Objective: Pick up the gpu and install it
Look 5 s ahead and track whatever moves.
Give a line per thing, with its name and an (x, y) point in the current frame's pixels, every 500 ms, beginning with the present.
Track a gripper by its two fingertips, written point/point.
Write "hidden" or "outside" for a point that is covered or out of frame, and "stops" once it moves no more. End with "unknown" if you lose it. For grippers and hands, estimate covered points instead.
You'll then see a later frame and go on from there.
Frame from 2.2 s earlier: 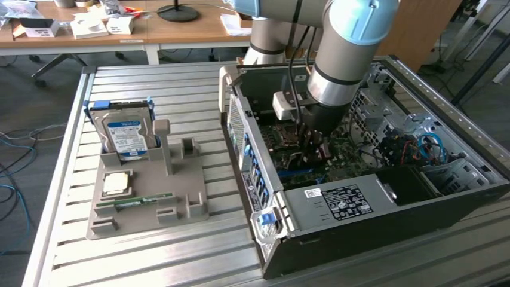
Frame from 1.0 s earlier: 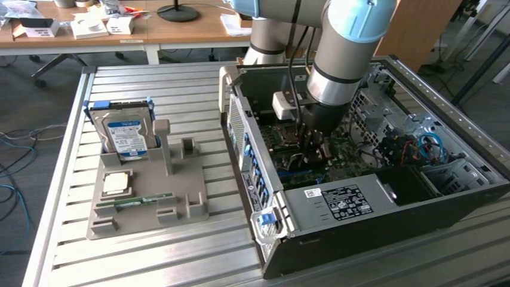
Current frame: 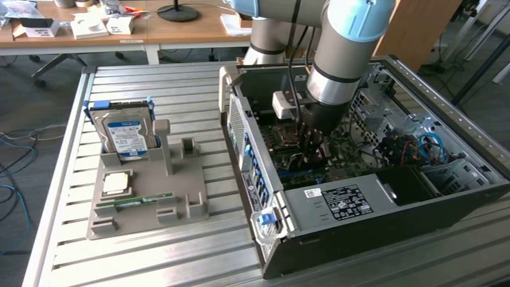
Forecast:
gripper: (302, 158)/(304, 164) (301, 158)/(304, 164) (301, 158)/(304, 164) (301, 158)/(304, 164) (301, 158)/(304, 164) (301, 156)/(305, 165) (301, 156)/(305, 165) (302, 154)/(306, 163) (304, 150)/(308, 159) (305, 146)/(310, 155) (307, 142)/(312, 151)

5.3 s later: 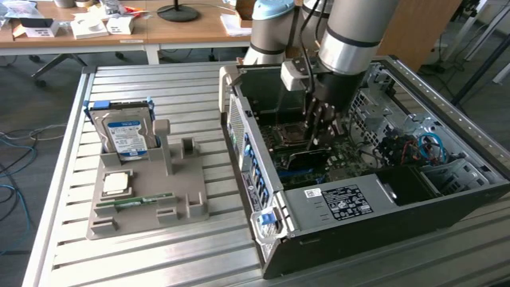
gripper: (308, 139)/(313, 148) (311, 135)/(315, 143) (313, 129)/(318, 138) (313, 128)/(318, 137) (313, 128)/(318, 137) (313, 128)/(318, 137) (314, 130)/(317, 136) stops

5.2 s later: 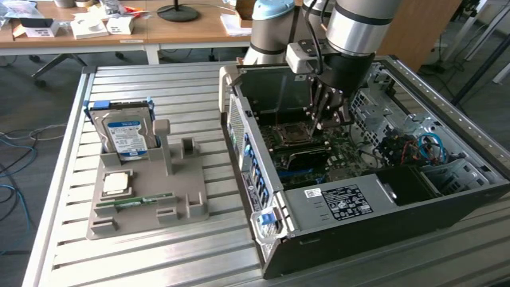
gripper: (316, 133)/(316, 133) (316, 133)/(316, 133) (315, 135)/(315, 135) (314, 138)/(314, 138) (314, 138)/(314, 138) (312, 138)/(312, 139) (311, 138)/(311, 139) stops

